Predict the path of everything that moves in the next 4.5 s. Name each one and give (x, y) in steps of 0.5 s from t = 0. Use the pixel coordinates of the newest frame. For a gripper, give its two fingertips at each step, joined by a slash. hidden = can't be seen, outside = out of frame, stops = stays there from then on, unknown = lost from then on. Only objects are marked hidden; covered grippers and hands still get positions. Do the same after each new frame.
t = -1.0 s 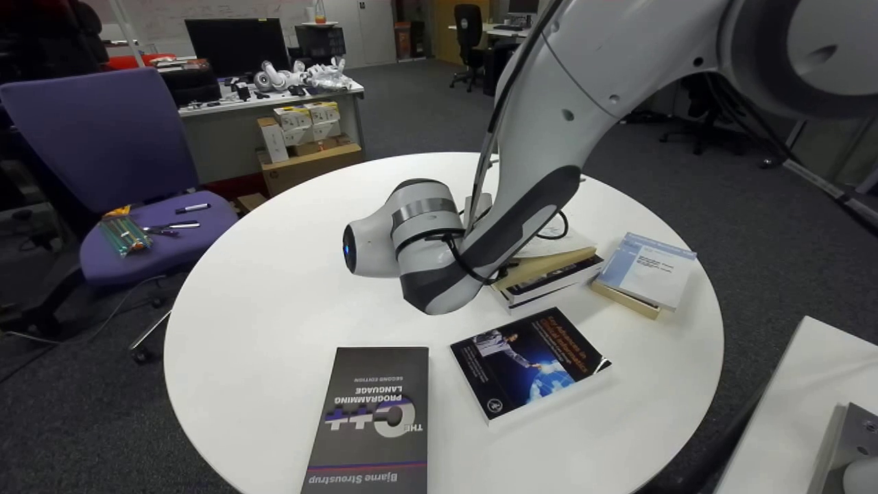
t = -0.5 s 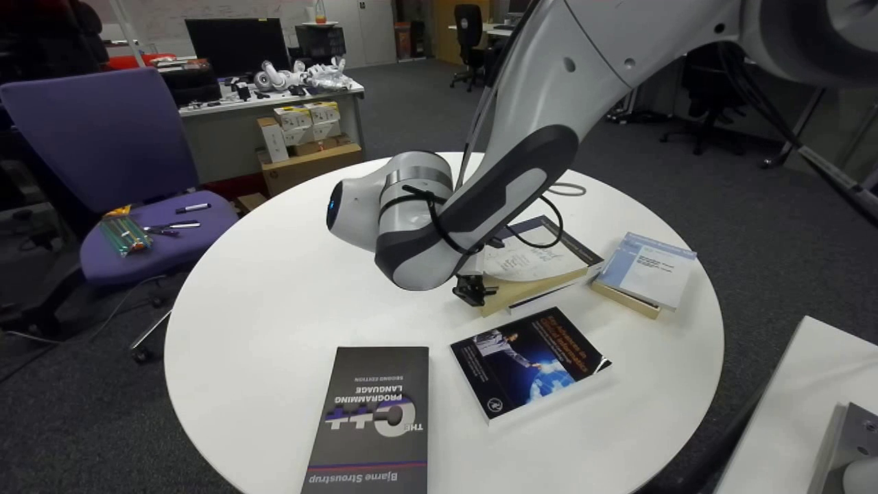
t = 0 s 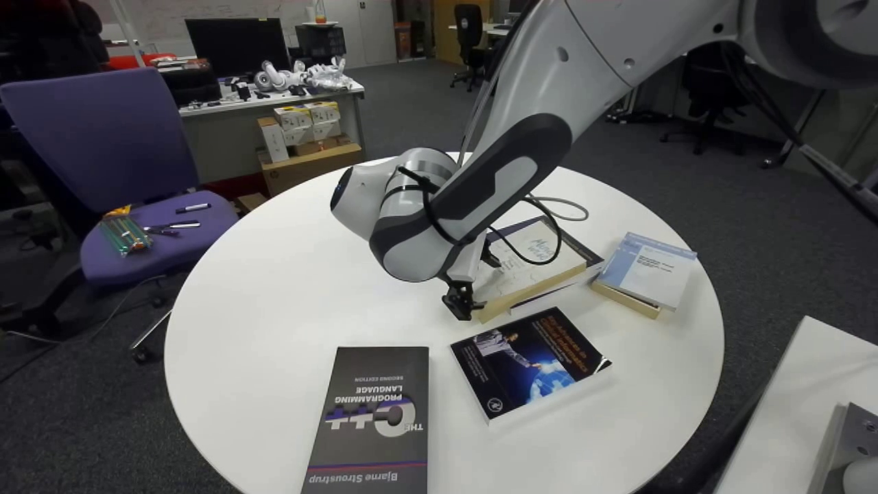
thick white book with yellowed pages: (517, 270) (517, 270) (517, 270) (522, 260) (531, 248) stops
gripper: (497, 267)/(488, 308) (495, 272)/(489, 295) (493, 275)/(492, 279) (501, 263)/(501, 266) (509, 251)/(509, 253) (514, 242)/(515, 252) (514, 219)/(516, 251) (493, 221)/(487, 261) (458, 163)/(435, 201) (445, 110)/(403, 130)

